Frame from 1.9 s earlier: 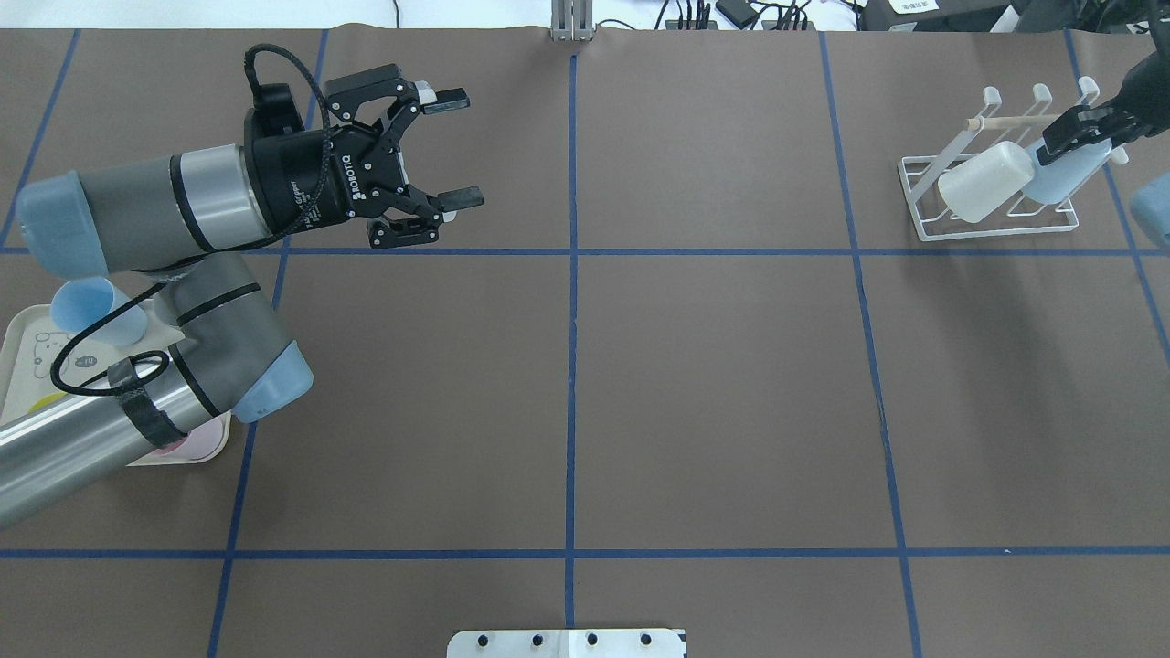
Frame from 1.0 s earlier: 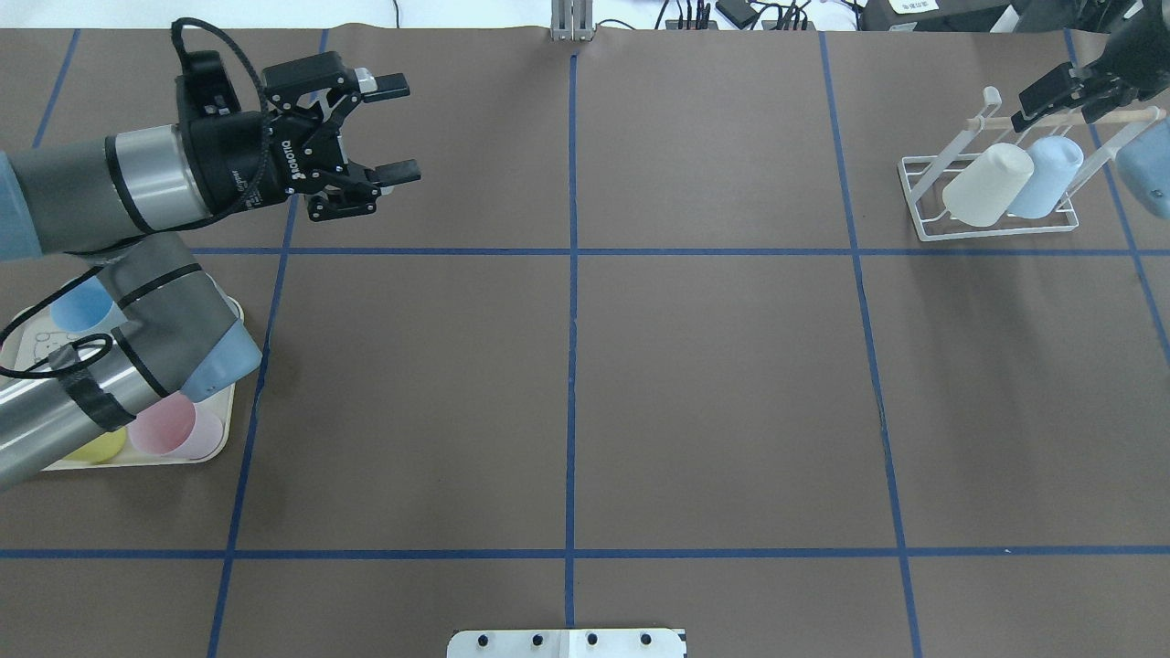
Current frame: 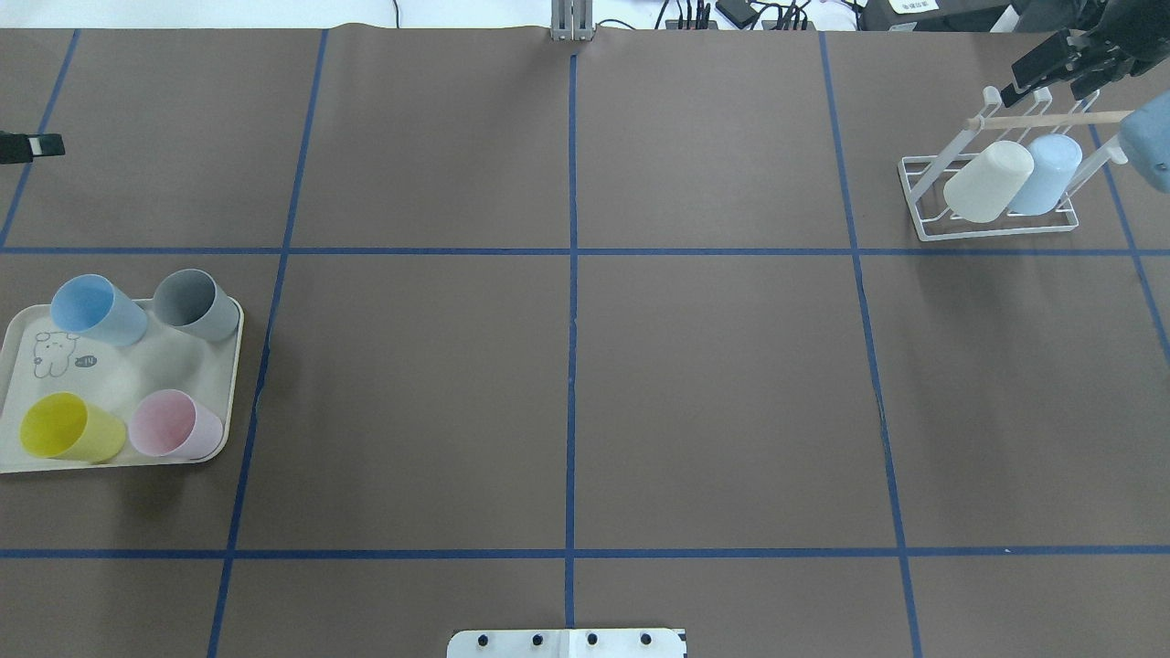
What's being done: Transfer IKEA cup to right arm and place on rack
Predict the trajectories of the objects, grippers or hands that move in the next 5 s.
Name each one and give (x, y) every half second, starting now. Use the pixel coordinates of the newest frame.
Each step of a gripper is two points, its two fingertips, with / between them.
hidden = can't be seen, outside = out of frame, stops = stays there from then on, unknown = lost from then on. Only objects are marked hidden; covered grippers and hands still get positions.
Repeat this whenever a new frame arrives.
light blue cup: (97, 311) (97, 311) (97, 311) (97, 311) (97, 311) (97, 311) (97, 311) (85, 305) (70, 297) (40, 280) (0, 218)
robot's left gripper: (19, 140)/(69, 143) outside/(35, 195) outside/(49, 238) (27, 268)/(92, 273) (42, 274)/(106, 276) (39, 285)/(103, 287) (41, 294)/(100, 295) (49, 302)/(102, 302) (77, 310)/(89, 311) (6, 279)/(7, 279) outside
robot's right gripper: (1006, 102)/(1070, 94) (1005, 101)/(1069, 94) (1007, 104)/(1070, 96) (1007, 107)/(1071, 100) (995, 120)/(1058, 112) (996, 123)/(1059, 115) (998, 126)/(1061, 118) (999, 126)/(1061, 118) (998, 125)/(1060, 117) (997, 123)/(1060, 115) (984, 105)/(1049, 101)

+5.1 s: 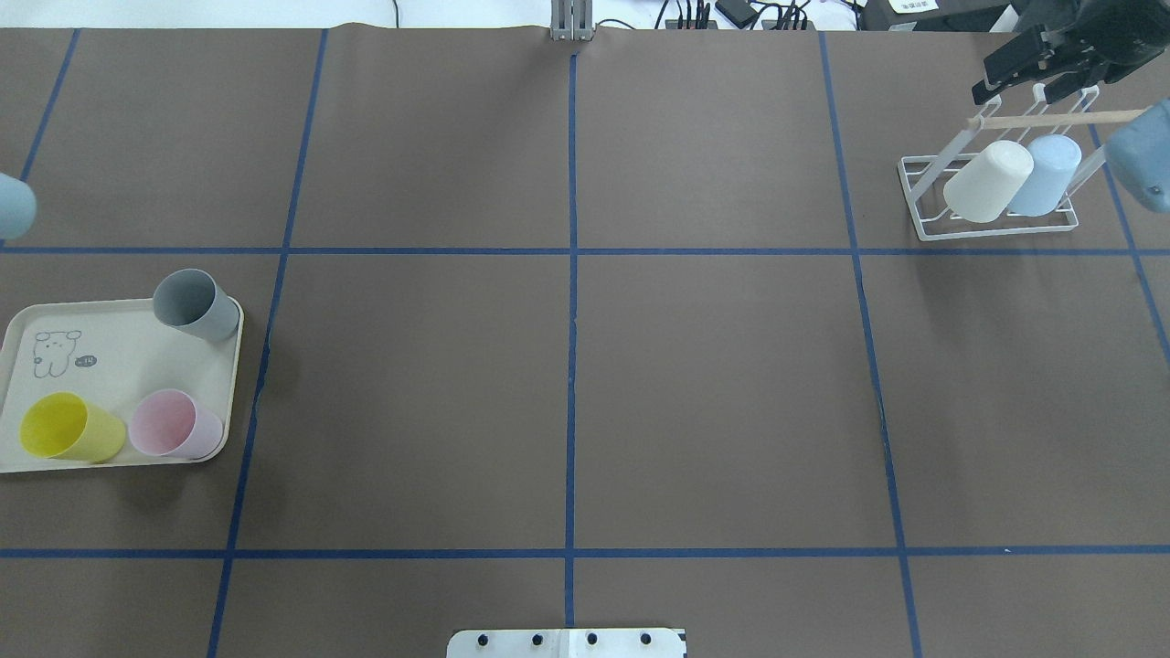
light blue cup: (0, 201) (258, 188) (380, 173) (479, 157) (534, 145) (556, 136) (579, 139) (601, 144) (627, 147) (639, 151) (640, 152)
robot's left gripper: outside (210, 192)/(211, 191) (441, 209)/(442, 207) (496, 201)/(496, 199) (533, 171)/(532, 168) (557, 173)/(556, 170) (587, 187)/(587, 184) (601, 184)/(600, 181) (623, 184)/(622, 181) (633, 192)/(633, 189) (634, 192)/(633, 189)
robot's right gripper: (974, 100)/(1040, 99) (909, 108)/(977, 123) (837, 107)/(897, 146) (779, 72)/(814, 147) (717, 67)/(730, 157) (683, 76)/(681, 171) (671, 75)/(668, 170) (666, 82)/(664, 176) (660, 88)/(659, 182) stops

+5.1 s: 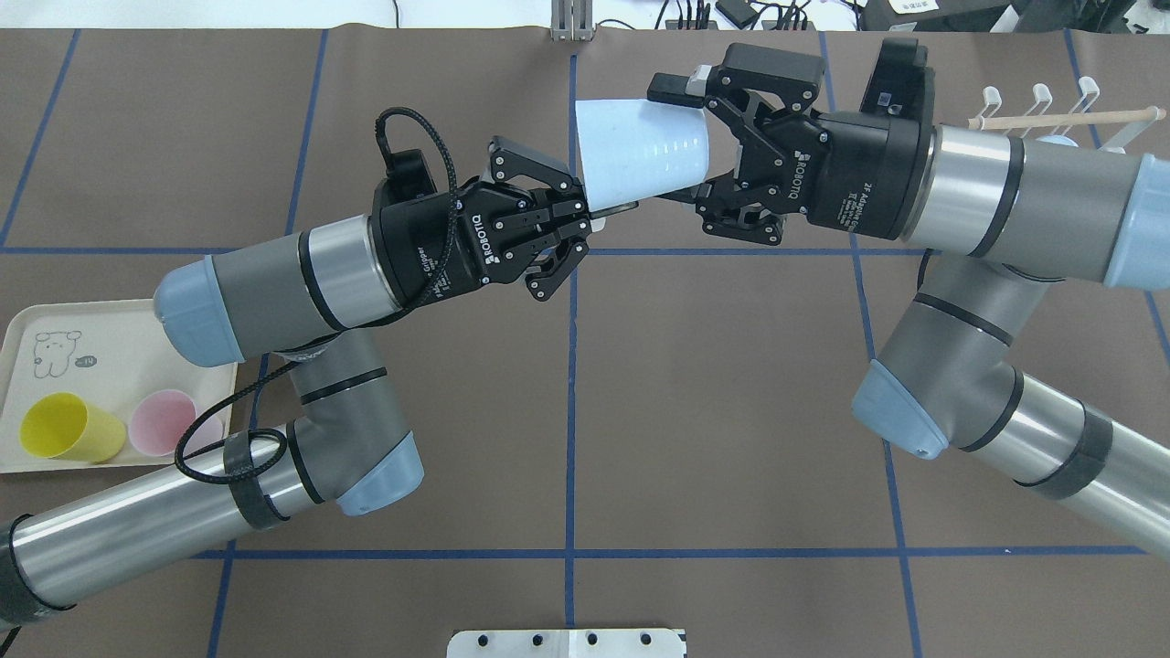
light blue cup: (640, 152) (645, 154) (680, 152) (783, 136) (904, 102) (1026, 73) (1144, 71) hidden (1168, 163) (1165, 167) (1156, 161)
robot's left gripper: (634, 192)/(633, 189) (636, 199)/(632, 175) (624, 227)/(608, 137) (590, 227)/(572, 130) (584, 222)/(565, 126) (582, 222)/(564, 128) (582, 224)/(565, 132) (582, 227)/(566, 136) stops
robot's right gripper: (653, 89)/(653, 181) (654, 107)/(652, 174) (668, 106)/(664, 173) (790, 93)/(775, 156) (895, 77)/(886, 123) (1034, 39)/(1040, 71) (1167, 42)/outside outside outside outside (1161, 138)/outside

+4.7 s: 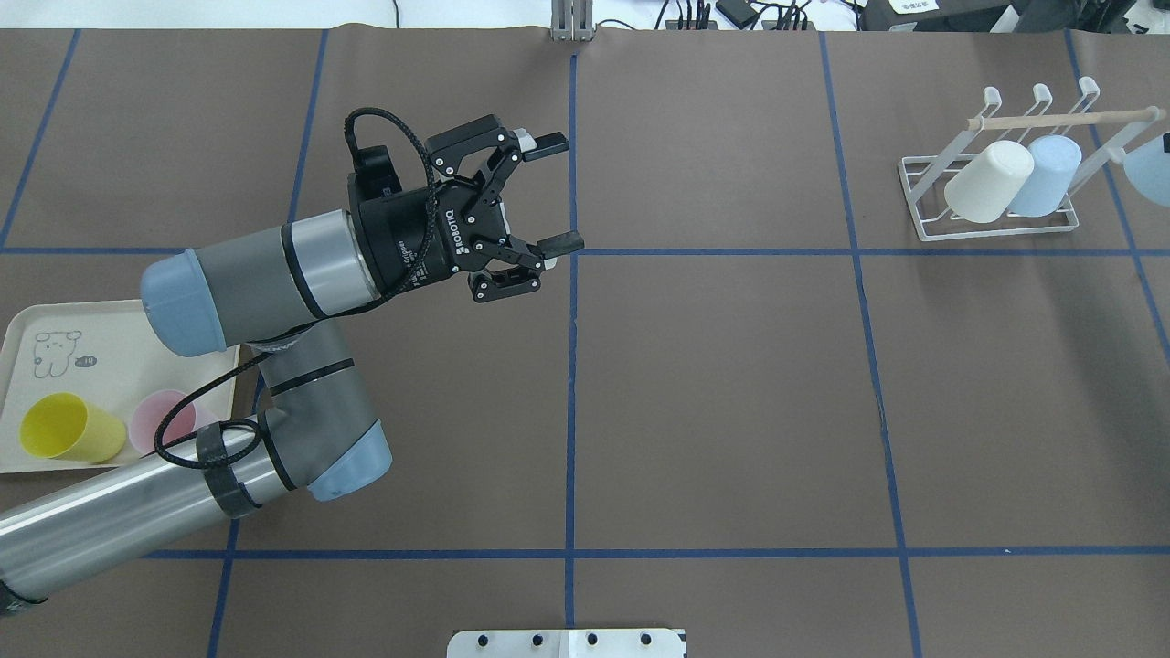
light blue cup: (1163, 170) (1153, 156) (1150, 152) (1143, 154) (1135, 156) (1128, 158) (1114, 164) (1097, 173) stops
robot's left gripper: (581, 233)/(566, 144) (581, 235)/(567, 146) (581, 235)/(567, 147) (581, 235)/(567, 147) (581, 235)/(567, 147) (581, 235)/(567, 147) (582, 235)/(568, 148) (583, 234)/(569, 145) (569, 213)/(557, 127) (430, 186)/(431, 120) (198, 192)/(211, 154)
robot's right gripper: (1165, 144)/outside (1158, 130)/outside (1153, 127)/outside (1139, 138)/outside (1128, 144)/(1168, 143) (1113, 139)/(1155, 139) (1099, 136)/(1142, 136) (1092, 129)/(1149, 129) (1095, 118)/(1156, 119) (1096, 84)/(1160, 97) (1083, 89)/(1148, 109)

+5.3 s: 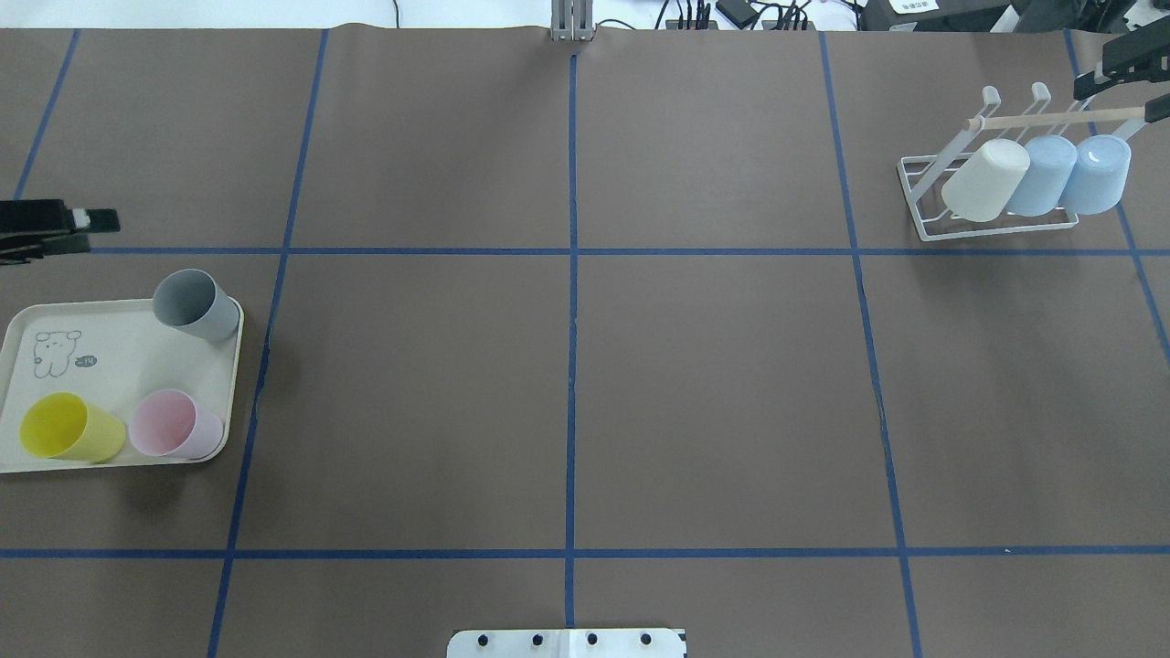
yellow cup: (71, 428) (71, 428) (71, 428) (71, 428) (71, 428) (72, 428) (78, 431) (53, 413) (59, 334) (194, 235) (422, 169)
robot's left gripper: (101, 237)/(127, 217) (32, 292)/(82, 278) outside/(34, 342) outside/(62, 394) (12, 426)/(76, 421) (17, 432)/(79, 426) (57, 441)/(93, 436) (53, 430)/(55, 429) (0, 367)/(2, 366) (156, 244)/(158, 242) (422, 211)/(423, 209)
robot's right gripper: (1076, 93)/(1141, 113) (1078, 102)/(1143, 121) (1074, 109)/(1138, 126) (1073, 120)/(1135, 135) (1072, 129)/(1133, 142) (1071, 131)/(1132, 144) (1071, 131)/(1131, 144) (1071, 130)/(1131, 144) (1064, 130)/(1125, 143) (979, 153)/(1034, 172) (874, 120)/(924, 162)

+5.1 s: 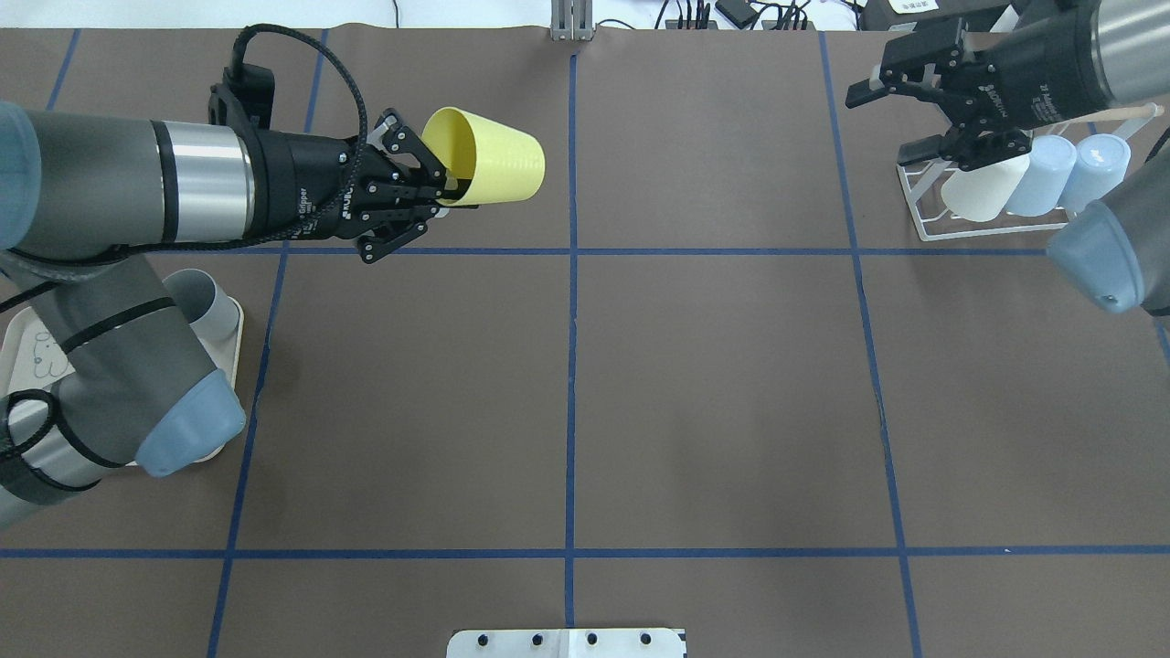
yellow cup: (481, 157) (492, 128) (508, 99) (526, 75) (545, 78) (564, 80) (578, 87) (589, 99) (590, 106) (593, 110) (598, 113)
robot's left gripper: (466, 200)/(467, 197) (499, 162)/(499, 159) (498, 144)/(497, 140) (540, 119)/(539, 115) (563, 125)/(562, 121) (575, 127)/(575, 123) (589, 137)/(588, 133) (598, 147)/(597, 143) (600, 152)/(600, 147) (601, 180)/(589, 119) (575, 211)/(553, 101)
robot's right gripper: (852, 106)/(900, 157) (800, 46)/(832, 130) (701, 30)/(713, 136) (650, 40)/(657, 152) (632, 34)/(638, 149) (629, 29)/(634, 146) (624, 31)/(629, 148) (622, 34)/(627, 150) (614, 47)/(619, 145) (607, 61)/(612, 142) (630, 60)/(631, 144)

